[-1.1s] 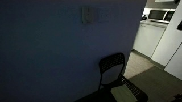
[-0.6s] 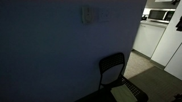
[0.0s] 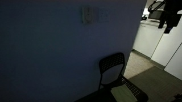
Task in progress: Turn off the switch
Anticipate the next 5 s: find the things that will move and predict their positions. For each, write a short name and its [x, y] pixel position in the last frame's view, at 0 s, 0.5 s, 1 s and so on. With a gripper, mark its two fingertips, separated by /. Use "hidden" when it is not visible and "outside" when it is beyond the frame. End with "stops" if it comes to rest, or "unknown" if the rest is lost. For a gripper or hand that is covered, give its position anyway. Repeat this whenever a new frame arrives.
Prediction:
gripper: [160, 28]/[166, 33] [151, 28]/[158, 33] [142, 26]/[148, 31] [129, 25]/[137, 31] [123, 20]/[131, 26] [120, 19]/[128, 25] [113, 19]/[120, 27] [112, 16]/[119, 24] [112, 14]/[118, 23] [112, 10]/[118, 18] [108, 14]/[114, 22]

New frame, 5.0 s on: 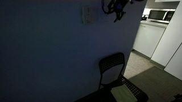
gripper: [108, 14]/[114, 22] [108, 14]/[115, 21] [107, 9]/[114, 16] [107, 8]/[113, 15] [107, 10]/[113, 17] [106, 21]/[113, 27] [105, 17]/[112, 24] [106, 13]/[113, 20] [107, 13]/[114, 20] [108, 16]/[115, 22] [111, 19]/[118, 24]

